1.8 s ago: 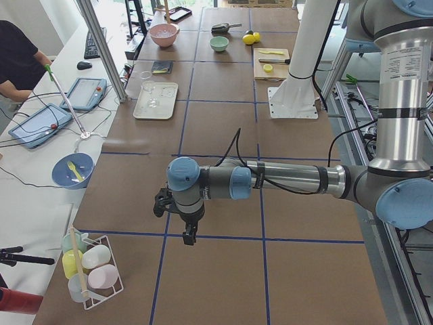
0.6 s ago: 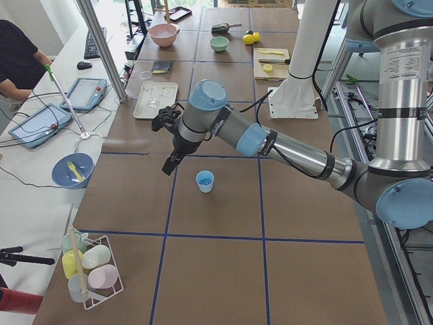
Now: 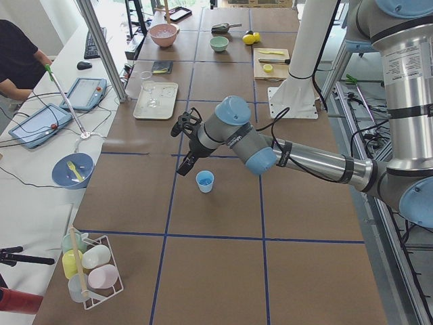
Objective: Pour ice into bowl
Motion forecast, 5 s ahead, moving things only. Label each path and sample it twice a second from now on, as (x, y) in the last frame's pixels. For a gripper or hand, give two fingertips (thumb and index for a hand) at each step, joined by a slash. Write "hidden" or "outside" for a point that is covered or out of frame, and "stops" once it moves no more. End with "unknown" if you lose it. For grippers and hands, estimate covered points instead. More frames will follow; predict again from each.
green bowl: (219, 44) (219, 44) (219, 44) (219, 44) (218, 43) (217, 42) (216, 46) (214, 58) (211, 70) (209, 85) (208, 98)
person's hand: (30, 93)/(28, 99) (41, 67)/(43, 73) (57, 52)/(62, 57) (84, 59)/(90, 64) (73, 55)/(79, 59) (59, 50)/(65, 54) (51, 47)/(56, 50) outside outside outside outside
robot's left gripper: (179, 173)/(190, 155) (181, 168)/(191, 151) (184, 162)/(192, 145) (184, 161)/(193, 144) (185, 162)/(193, 145) (192, 164)/(200, 147) (207, 167)/(212, 150) (221, 176)/(222, 159) (225, 191)/(225, 175) (221, 193)/(221, 177) (217, 189)/(218, 173)
robot's right gripper: (212, 6)/(214, 2) (214, 23)/(216, 19) (217, 35)/(218, 31) (219, 39)/(221, 35) (220, 40)/(220, 39) (220, 39)/(220, 38) (214, 39)/(214, 38) (213, 53)/(213, 53) (217, 66)/(217, 65) (213, 82)/(214, 82) (214, 93)/(215, 93)

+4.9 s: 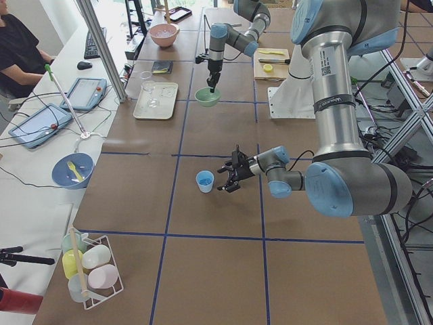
light blue cup: (205, 181) (205, 181) (202, 178) (198, 174) (194, 170) (186, 154) (187, 140) (194, 130) (200, 121) (210, 118) (215, 116)
green bowl: (208, 97) (211, 104) (212, 106) (213, 108) (214, 110) (218, 115) (219, 118) stops
robot's left gripper: (218, 189)/(218, 173) (214, 193)/(215, 178) (203, 189)/(202, 174) (195, 190)/(194, 176) (187, 176)/(188, 166) (177, 155)/(179, 146) (174, 139)/(177, 130) (178, 130)/(183, 121) (194, 123)/(197, 116) (206, 115)/(209, 114) (209, 111)/(211, 115)
robot's right gripper: (214, 92)/(214, 92) (217, 98)/(217, 98) (218, 103)/(219, 102) (219, 104)/(220, 103) (220, 105)/(221, 105) (223, 111)/(224, 111) (216, 111)/(220, 107) (207, 93)/(213, 87) (209, 76)/(214, 71) (210, 71)/(215, 67) (210, 71)/(215, 67)

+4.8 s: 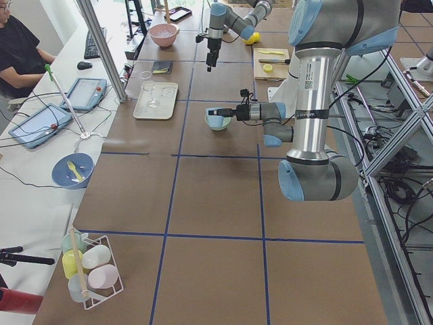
light blue cup: (215, 117) (215, 115) (216, 113) (216, 111) (216, 110) (217, 109) (218, 108) (220, 107) (221, 106) (222, 109) (219, 118)
robot's left gripper: (208, 113)/(211, 115) (209, 108)/(211, 115) (210, 107)/(211, 117) (211, 104)/(211, 117) (211, 104)/(212, 117) (212, 103)/(212, 115) (212, 101)/(213, 113) (213, 99)/(215, 110) (215, 98)/(218, 106) (216, 102)/(221, 105) (214, 107)/(219, 111)

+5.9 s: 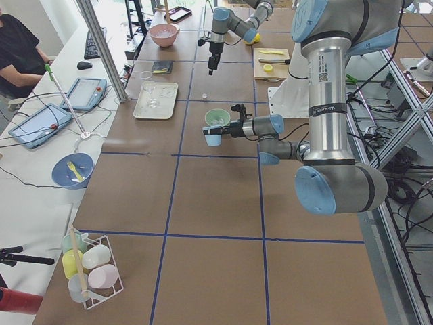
light blue cup: (213, 135) (215, 150) (216, 165) (211, 169) (205, 172) (201, 181) (203, 182) (205, 184) (207, 186) stops
robot's left gripper: (204, 131)/(211, 131) (205, 154)/(210, 148) (208, 175)/(212, 165) (202, 177)/(203, 165) (194, 183)/(195, 171) (197, 190)/(196, 178) (199, 191)/(199, 179) (200, 195)/(200, 179) (200, 194)/(200, 178) (200, 191)/(200, 175) (201, 183)/(201, 167)

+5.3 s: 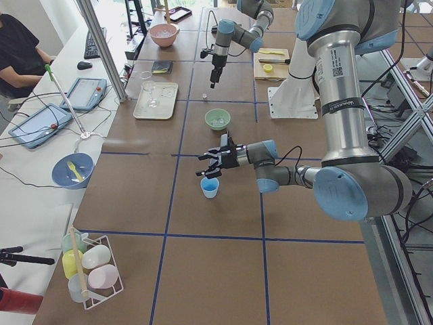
green bowl: (217, 120) (217, 120) (217, 120) (217, 119) (217, 115) (216, 105) (212, 74) (208, 42) (214, 31) (217, 26) (217, 32)
robot's left gripper: (197, 175)/(199, 160) (182, 167)/(187, 156) (165, 158)/(173, 149) (152, 157)/(163, 150) (140, 155)/(153, 150) (138, 164)/(155, 160) (136, 176)/(155, 168) (158, 196)/(173, 178) (169, 206)/(181, 185) stops
robot's right gripper: (214, 86)/(218, 81) (213, 102)/(218, 96) (216, 110)/(220, 102) (220, 113)/(223, 105) (222, 113)/(222, 111) (220, 104)/(220, 103) (216, 69)/(216, 69) (209, 40)/(209, 40) (214, 21)/(214, 20) (217, 19)/(217, 18) (218, 28)/(218, 28)

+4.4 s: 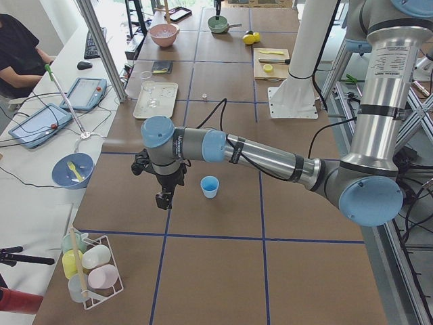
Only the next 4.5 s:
green bowl: (218, 24) (216, 30) (218, 37) (220, 43) stops
robot's left gripper: (170, 207)/(181, 186) (170, 208)/(181, 187) (169, 208)/(181, 187) (168, 207)/(180, 186) (168, 206)/(180, 186) (167, 206)/(179, 185) (166, 208)/(178, 186) (168, 219)/(179, 196) (182, 240)/(191, 215) (181, 241)/(188, 216)
robot's right gripper: (217, 18)/(217, 18) (216, 25)/(216, 24) (220, 35)/(220, 34) (221, 37)/(221, 36) (222, 34)/(221, 30) (222, 16)/(220, 11) (223, 1)/outside outside stops

